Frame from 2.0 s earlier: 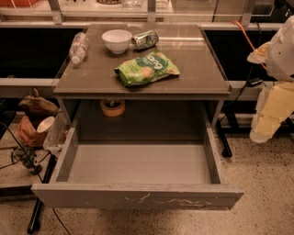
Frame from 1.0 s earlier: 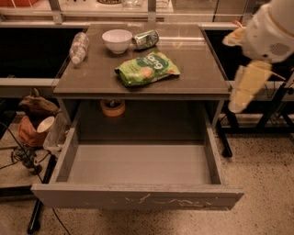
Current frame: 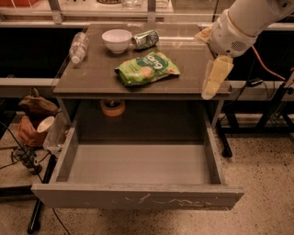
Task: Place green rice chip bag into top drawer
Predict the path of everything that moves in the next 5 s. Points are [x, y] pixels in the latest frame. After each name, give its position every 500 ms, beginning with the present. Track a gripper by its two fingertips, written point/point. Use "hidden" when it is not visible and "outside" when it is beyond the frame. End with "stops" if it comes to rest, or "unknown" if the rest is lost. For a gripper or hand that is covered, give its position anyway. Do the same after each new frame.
green rice chip bag: [147, 69] [147, 69] [147, 69] [147, 69] [146, 70] [145, 70] [145, 70] [145, 71] [147, 62] [147, 56] [151, 49]
robot gripper: [206, 97]/[195, 38] [187, 82]/[175, 27] [173, 74]/[160, 23] [165, 75]/[151, 27] [157, 80]/[141, 37] [148, 87]/[130, 50] [143, 88]/[126, 59] [141, 86]/[128, 60] [142, 69]/[135, 51] [142, 64]/[134, 45] [145, 56]/[138, 36]

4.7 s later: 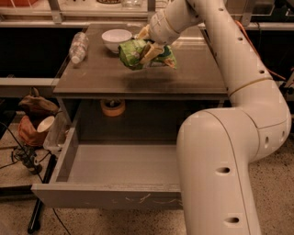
green rice chip bag: [147, 55] [153, 46] [159, 38] [157, 38] [150, 70] [146, 99] [149, 107] [155, 143] [153, 148] [149, 146] [145, 145]
robot gripper: [142, 62]/[134, 43] [146, 54]/[141, 33] [151, 45]/[147, 23] [147, 44]/[146, 18] [139, 76]/[141, 51] [137, 104]/[139, 81] [138, 112]/[141, 89] [145, 146]/[149, 124] [143, 152]/[147, 132] [140, 150]/[142, 131] [137, 148]/[138, 131]

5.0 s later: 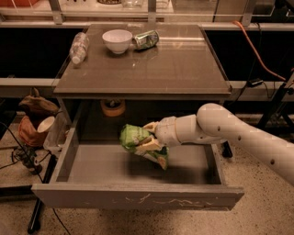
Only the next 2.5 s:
green rice chip bag: [145, 145] [145, 146] [145, 147] [142, 151] [140, 154] [139, 156]
robot gripper: [137, 148]/[138, 131] [137, 149]/[138, 132] [137, 151]/[137, 134] [138, 157]/[140, 127] [139, 163]/[142, 120] [140, 167]/[143, 115]

